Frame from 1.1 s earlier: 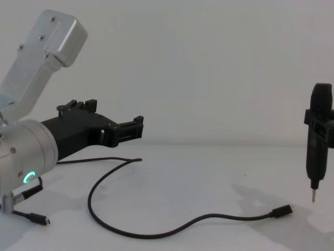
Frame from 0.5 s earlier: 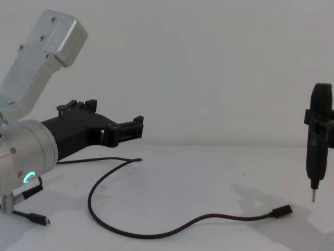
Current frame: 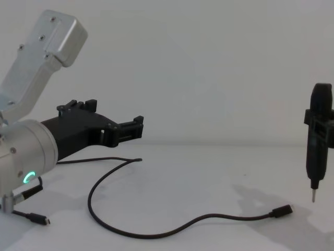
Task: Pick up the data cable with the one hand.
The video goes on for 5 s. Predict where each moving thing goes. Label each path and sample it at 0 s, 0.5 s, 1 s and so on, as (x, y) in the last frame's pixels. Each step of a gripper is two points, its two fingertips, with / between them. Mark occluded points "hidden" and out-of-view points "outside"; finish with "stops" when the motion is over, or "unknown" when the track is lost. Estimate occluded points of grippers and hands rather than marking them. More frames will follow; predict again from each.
robot's left gripper: (96, 101)/(139, 118) (103, 100)/(146, 118) (129, 99)/(168, 120) (157, 112)/(191, 138) (172, 138)/(203, 163) (185, 159)/(216, 184) (194, 178)/(225, 205) (196, 188)/(224, 218) (195, 191)/(222, 222) (201, 198)/(217, 217) (204, 204)/(208, 209)

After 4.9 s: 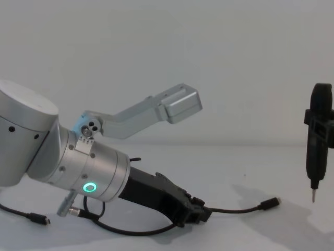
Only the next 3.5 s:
black data cable: (127, 203) (127, 198) (133, 188) (139, 176) (141, 172) (142, 170) stops
black voltage tester pen: (318, 137) (320, 128) (325, 100) (328, 74) (329, 63) (329, 59) stops
robot's left gripper: (204, 204)/(209, 210) (207, 204)/(209, 206) (222, 176)/(224, 179) (232, 152)/(234, 154) (235, 144)/(237, 146) (236, 141)/(238, 144) stops
robot's right gripper: (307, 124)/(320, 122) (308, 122)/(321, 119) (315, 80)/(329, 78) (326, 46)/outside (331, 31)/outside (327, 31)/outside (326, 34)/outside (326, 35)/outside

